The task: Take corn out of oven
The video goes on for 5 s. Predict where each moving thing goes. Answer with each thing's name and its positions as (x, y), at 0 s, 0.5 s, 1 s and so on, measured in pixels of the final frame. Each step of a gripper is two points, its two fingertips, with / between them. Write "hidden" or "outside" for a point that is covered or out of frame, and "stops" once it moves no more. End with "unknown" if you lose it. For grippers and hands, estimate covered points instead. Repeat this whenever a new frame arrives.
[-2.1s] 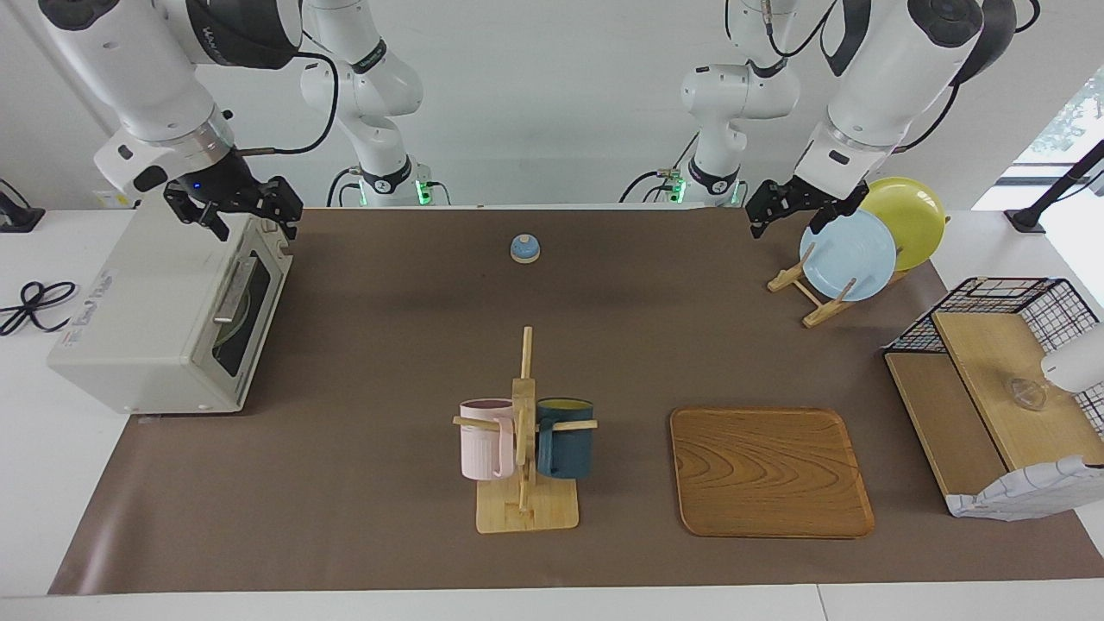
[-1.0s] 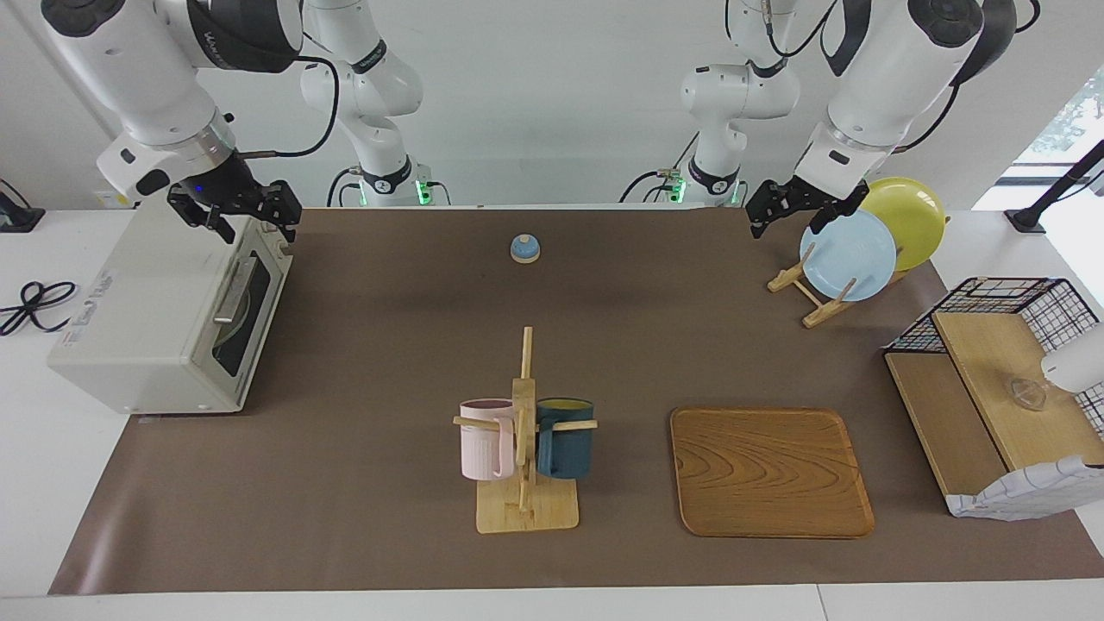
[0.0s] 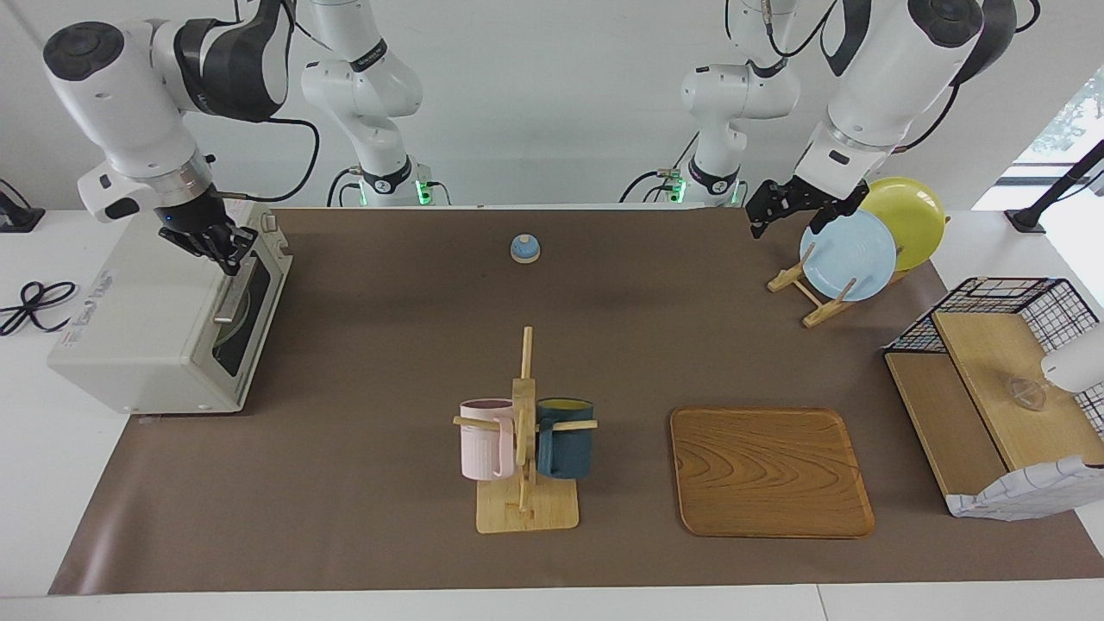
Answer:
toaster oven door: (243, 316) (243, 316) (243, 316) (245, 316) (256, 316) (275, 320) (296, 334) stops
yellow corn cob: hidden hidden hidden hidden (219, 309) (226, 309) (246, 309) (254, 309) stops
robot's right gripper: (230, 271)/(231, 271) (231, 274)/(232, 274) (238, 287)/(238, 287) (238, 288)/(239, 288) (262, 293)/(263, 293) (317, 317)/(317, 317) (342, 345)/(342, 345) (357, 357)/(357, 357) (369, 338)/(382, 338) (302, 312)/(327, 316) (289, 317)/(313, 321)

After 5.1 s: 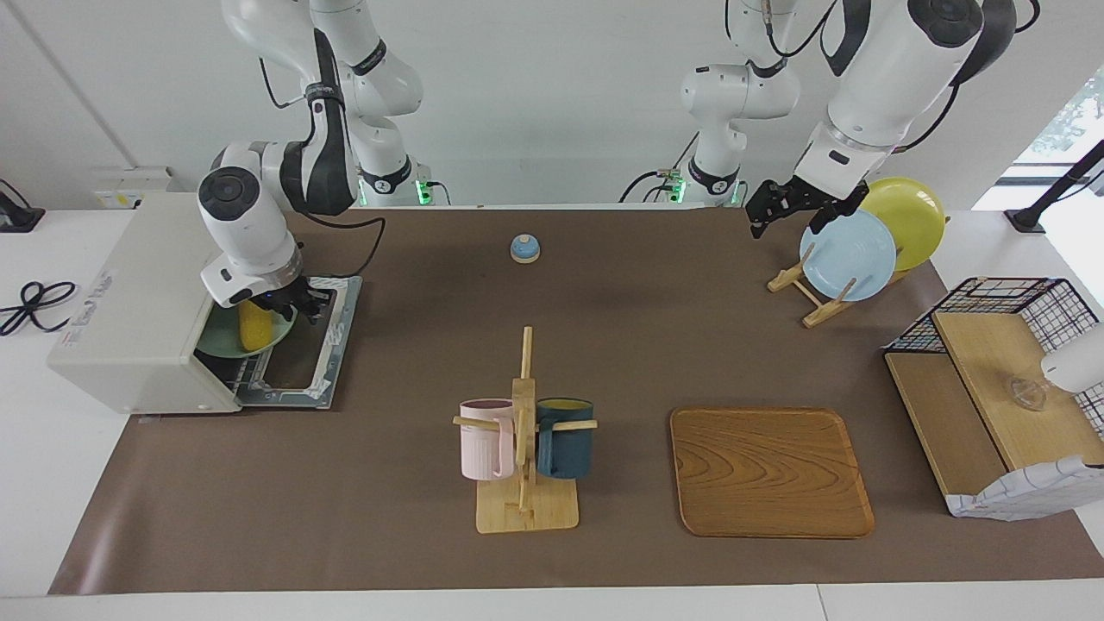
pale green plate: (243, 317) (243, 317) (254, 323) (354, 319) (445, 322) (515, 329) stops
yellow corn cob: (255, 309) (255, 309) (264, 314) (338, 312) (431, 317) (499, 322) (521, 328) stops
robot's left gripper: (762, 231)/(816, 226) (762, 231)/(816, 226) (762, 231)/(816, 226) (762, 231)/(816, 226) (762, 231)/(816, 226) (762, 231)/(816, 226) (761, 231)/(815, 226) (765, 231)/(819, 226) (766, 222)/(820, 217) (688, 238)/(742, 240) (546, 283)/(594, 283)
robot's right gripper: (289, 317)/(313, 321) (286, 313)/(306, 315) (298, 313)/(299, 313) (404, 307)/(405, 307) (532, 331)/(533, 331) (560, 330)/(562, 331) (547, 333)/(570, 339) (443, 337)/(444, 338) (378, 343)/(378, 343) (358, 345)/(358, 345) (355, 345)/(355, 345)

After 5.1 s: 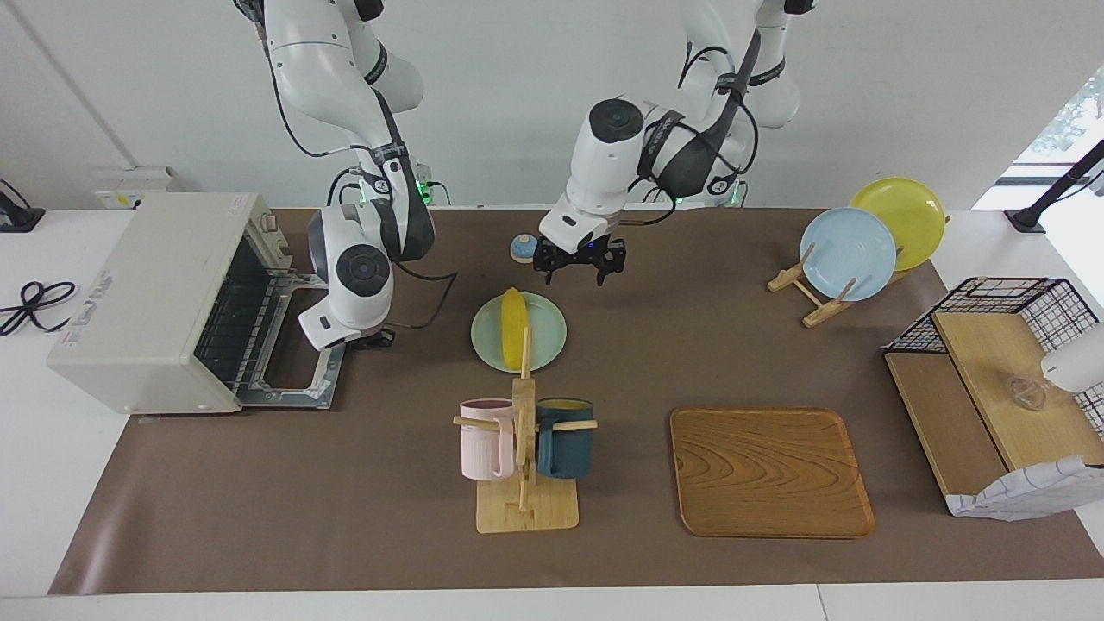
toaster oven door: (302, 340) (300, 338) (261, 318) (249, 316) stops
yellow corn cob: (514, 328) (514, 328) (517, 328) (524, 333) (544, 341) (657, 369) (762, 419) (773, 464) (765, 472) stops
robot's left gripper: (534, 286)/(580, 286) (489, 315)/(534, 313) (489, 324)/(534, 322) (498, 328)/(534, 326) (514, 335)/(539, 332) (635, 359)/(662, 356) (747, 417)/(775, 413) (766, 467)/(793, 463) (757, 469)/(791, 466) (763, 434)/(814, 431) (808, 329)/(861, 322)
robot's right gripper: (353, 345)/(353, 345) (344, 339)/(345, 339) (283, 297)/(284, 297) (240, 286)/(240, 286) (251, 270)/(252, 270) (250, 238)/(259, 239) (234, 234)/(289, 238) stops

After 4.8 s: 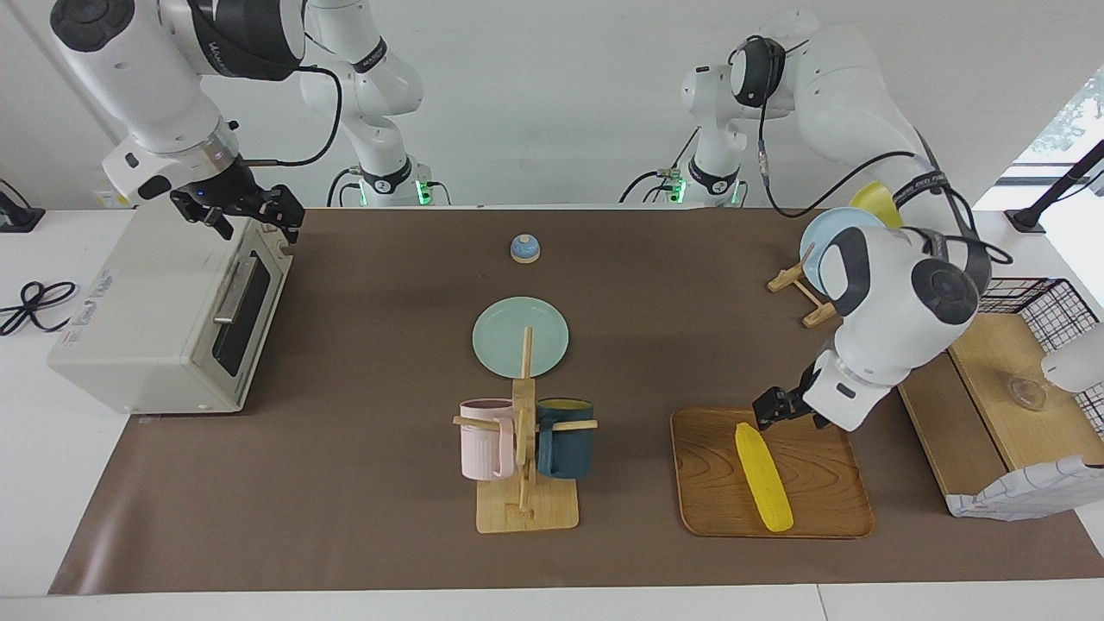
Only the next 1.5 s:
robot's left gripper: (792, 373)/(845, 367) (812, 271)/(867, 263) (785, 229)/(838, 223) (779, 227)/(833, 222)

